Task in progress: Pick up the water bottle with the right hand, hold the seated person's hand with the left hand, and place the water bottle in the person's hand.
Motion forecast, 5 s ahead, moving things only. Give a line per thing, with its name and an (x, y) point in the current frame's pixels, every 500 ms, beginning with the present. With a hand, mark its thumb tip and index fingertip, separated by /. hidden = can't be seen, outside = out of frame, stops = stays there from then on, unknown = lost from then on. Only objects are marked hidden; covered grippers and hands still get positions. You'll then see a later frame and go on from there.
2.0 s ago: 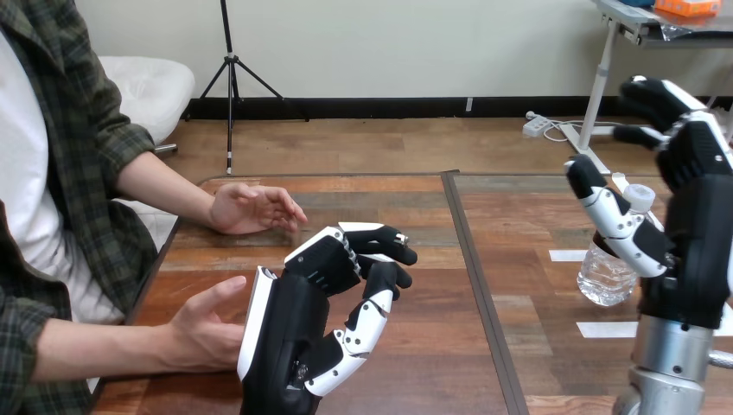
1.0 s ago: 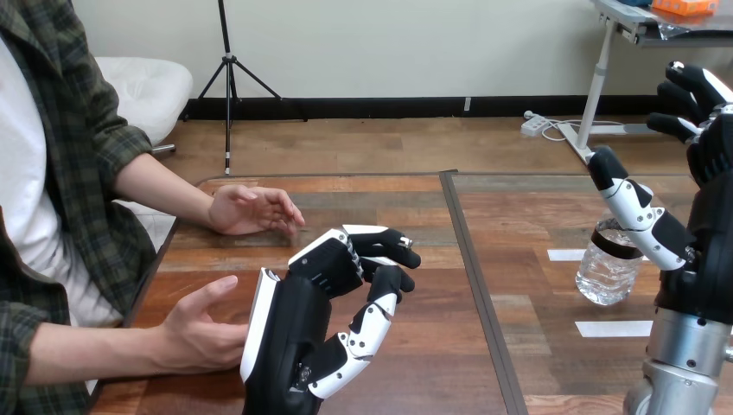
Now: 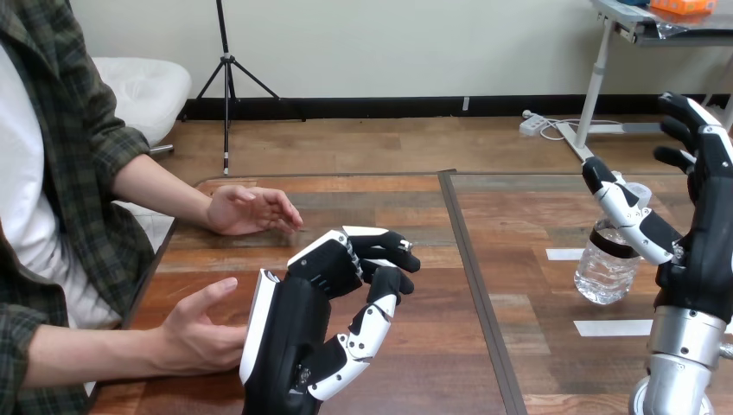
right robot hand: (586, 162)/(662, 97) (573, 171)/(666, 98) (562, 171)/(659, 95) (559, 173)/(653, 98) (561, 178)/(650, 105) (563, 184)/(648, 113) (568, 187)/(651, 122) (586, 185)/(672, 136) (597, 189)/(682, 150) (595, 197)/(677, 162) (589, 203)/(667, 170)
human hand on the left: (237, 281)/(276, 318) (236, 280)/(275, 318) (236, 279)/(275, 318) (237, 279)/(275, 318) (237, 279)/(275, 318) (237, 279)/(275, 318) (237, 280)/(275, 318) (237, 280)/(275, 318) (243, 282)/(277, 316) (252, 288)/(276, 311) (258, 293)/(275, 307)
human hand on the right: (254, 196)/(302, 224) (251, 196)/(302, 224) (250, 197)/(302, 224) (250, 197)/(302, 225) (250, 198)/(302, 225) (251, 198)/(302, 225) (251, 199)/(303, 225) (252, 202)/(301, 227) (257, 206)/(294, 229) (262, 216)/(284, 236) (264, 225)/(277, 241)

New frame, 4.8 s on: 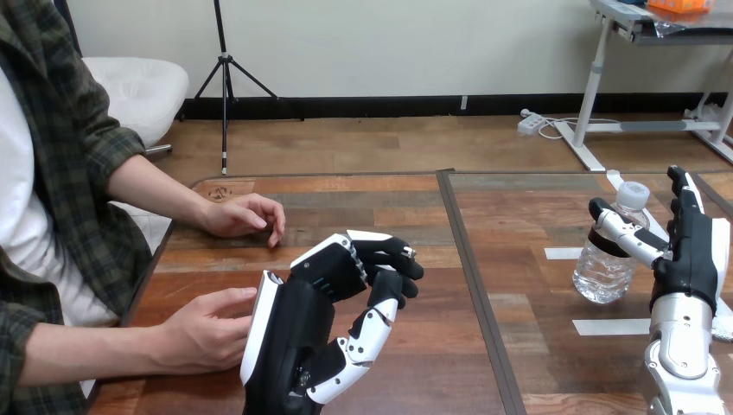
clear water bottle: (615, 249) (613, 248) (611, 247) (608, 246) (604, 244) (598, 242) (594, 241) stops
right robot hand: (592, 202)/(671, 169) (585, 204)/(660, 173) (576, 207)/(648, 177) (565, 209)/(634, 176) (558, 213)/(628, 174) (551, 215)/(620, 174) (548, 219)/(614, 177) (551, 224)/(613, 182) (560, 222)/(613, 190) (569, 218)/(613, 194) (570, 218)/(614, 196)
human hand on the right: (265, 224)/(277, 242) (264, 227)/(278, 241) (264, 228)/(279, 239) (265, 222)/(281, 235) (267, 216)/(288, 221) (266, 218)/(293, 212) (263, 222)/(293, 214) (262, 224)/(291, 217) (262, 226)/(290, 220) stops

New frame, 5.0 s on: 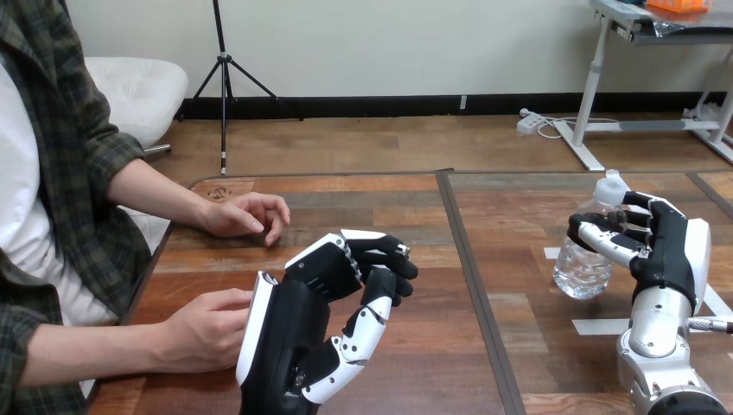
clear water bottle: (591, 243) (583, 246) (579, 246) (577, 246) (577, 246) (575, 246) (568, 245) (558, 244) (551, 243) stops
right robot hand: (570, 218)/(614, 196) (564, 219)/(609, 200) (560, 219)/(605, 200) (558, 219)/(604, 199) (557, 219)/(603, 199) (555, 219)/(601, 199) (549, 219)/(595, 197) (539, 222)/(585, 196) (529, 227)/(576, 195) (520, 243)/(570, 199) (514, 255)/(572, 207)

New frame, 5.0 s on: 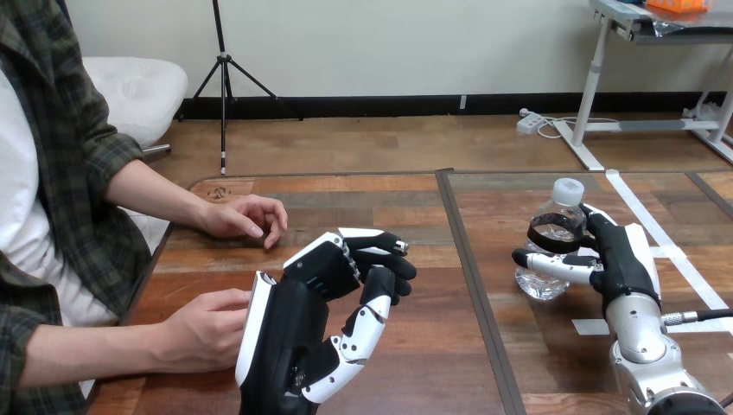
right robot hand: (514, 255)/(572, 207) (514, 259)/(574, 213) (512, 261)/(574, 217) (506, 257)/(569, 219) (502, 248)/(561, 219) (503, 235)/(561, 214) (507, 221)/(561, 207) (509, 214)/(557, 206) (508, 212)/(543, 209) stops

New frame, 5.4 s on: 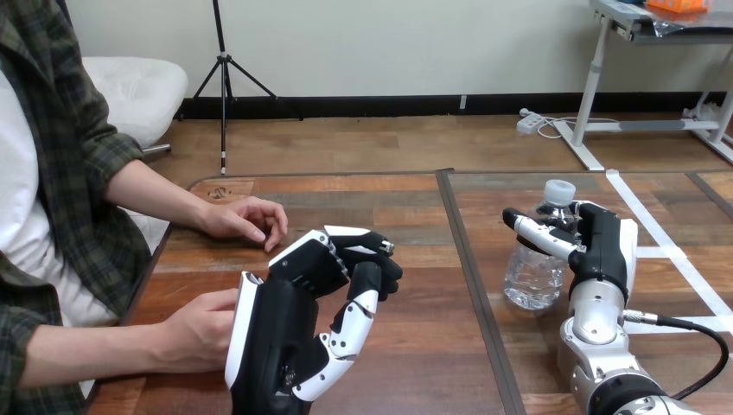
clear water bottle: (541, 249) (538, 245) (536, 233) (535, 218) (527, 209) (515, 223) (505, 248) (494, 251) (469, 265) (447, 279) (444, 286)
left robot hand: (366, 263)/(402, 273) (365, 263)/(400, 274) (365, 263)/(400, 274) (364, 267)/(393, 266) (363, 286)/(364, 235) (322, 307)/(304, 211) (229, 349)/(207, 229) (175, 366)/(142, 246) (166, 386)/(143, 270) (166, 401)/(151, 290) (172, 401)/(167, 296)
right robot hand: (504, 212)/(538, 209) (503, 208)/(536, 205) (504, 194)/(536, 190) (502, 179)/(533, 170) (494, 173)/(524, 158) (483, 186)/(511, 170) (473, 213)/(497, 195) (466, 212)/(488, 194) (465, 199)/(485, 182) (462, 193)/(480, 176) (461, 193)/(479, 177)

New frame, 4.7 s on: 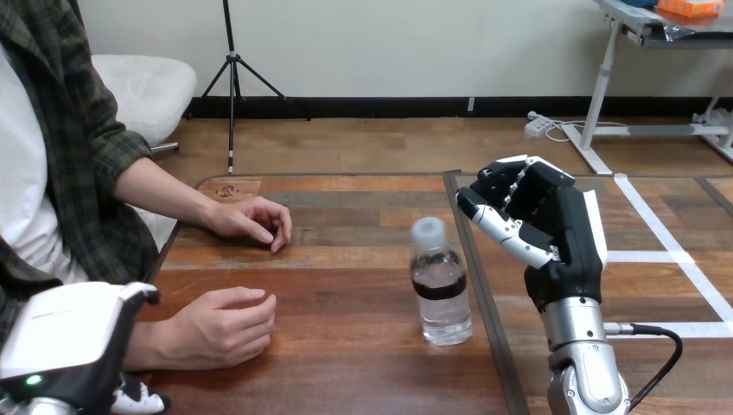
left robot hand: (170, 404)/(158, 296) (174, 400)/(173, 296) (178, 394)/(179, 290) (179, 394)/(181, 287) (181, 393)/(183, 285) (187, 392)/(188, 285) (190, 393)/(190, 286) (191, 394)/(191, 287) (191, 395)/(191, 289) stops
right robot hand: (459, 194)/(476, 177) (463, 193)/(480, 177) (466, 191)/(483, 177) (455, 203)/(470, 179) (424, 235)/(443, 174) (415, 250)/(453, 160) (406, 266)/(450, 172) (403, 275)/(447, 184) (401, 285)/(443, 198) (400, 294)/(438, 214) (399, 304)/(434, 231)

